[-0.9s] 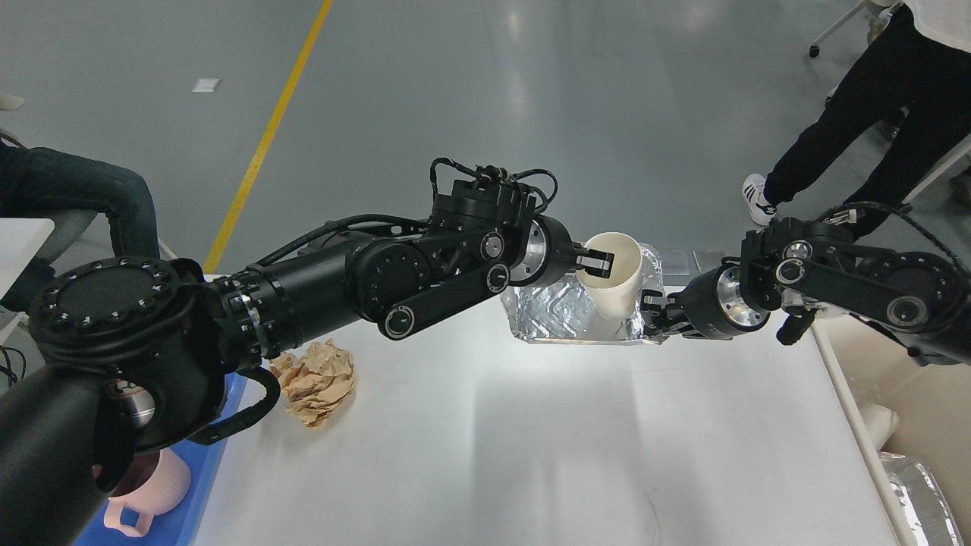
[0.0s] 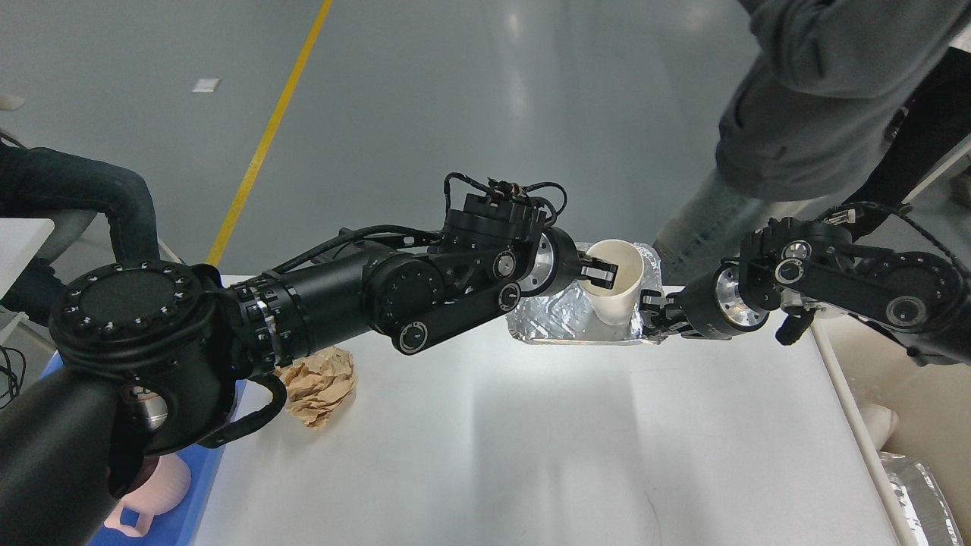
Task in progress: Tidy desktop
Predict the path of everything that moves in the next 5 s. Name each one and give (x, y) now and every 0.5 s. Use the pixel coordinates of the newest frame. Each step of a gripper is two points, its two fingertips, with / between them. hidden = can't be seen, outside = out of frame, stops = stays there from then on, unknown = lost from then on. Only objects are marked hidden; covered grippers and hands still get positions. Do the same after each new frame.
white paper cup: (613, 279) (624, 278) (622, 278) (634, 278) (630, 280) (629, 281) (627, 283) (631, 282) (629, 280) stops
crumpled brown paper: (313, 382) (313, 382) (313, 382) (313, 382) (313, 382) (313, 382) (313, 382) (317, 384) (337, 399) (336, 384) (300, 274)
robot's left gripper: (617, 263)/(561, 249) (619, 259)/(562, 244) (659, 205)/(592, 206) (522, 98)/(460, 110) (253, 194)/(187, 193) (179, 289)/(110, 289) (202, 329)/(138, 334) (315, 344)/(262, 350) (335, 381)/(292, 385) (333, 400)/(333, 400) (291, 278)/(291, 278)

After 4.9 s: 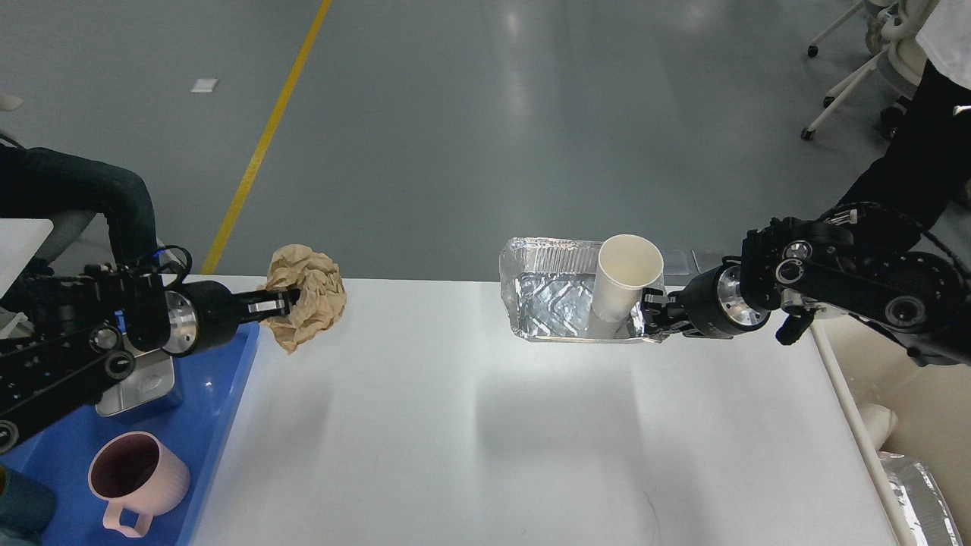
white paper cup: (624, 276) (626, 276) (624, 276) (624, 271) (628, 270) (638, 273) (658, 273) (829, 278) hidden hidden hidden
aluminium foil tray: (581, 290) (582, 290) (580, 291) (581, 287) (584, 285) (587, 285) (605, 284) (768, 280) (933, 317) (900, 454) (901, 452)
crumpled brown paper: (305, 296) (270, 149) (380, 155) (506, 218) (554, 248) (570, 277) (588, 276) (752, 262) (927, 291) hidden hidden
robot's left gripper: (298, 304)/(298, 304) (253, 125)/(253, 125) (378, 147)/(377, 147) (495, 209)/(494, 209) (565, 228)/(514, 232) (567, 214)/(515, 226) (460, 67)/(440, 124) (276, 116)/(328, 166) (218, 168)/(283, 193) (204, 184)/(270, 205) (213, 188)/(276, 217)
robot's right gripper: (644, 325)/(644, 325) (644, 325)/(644, 325) (644, 325)/(644, 325) (644, 320)/(644, 320) (646, 319)/(646, 319) (648, 320)/(648, 320) (664, 322)/(664, 322) (793, 323)/(793, 323) (962, 368)/outside outside (921, 274)/(934, 334)

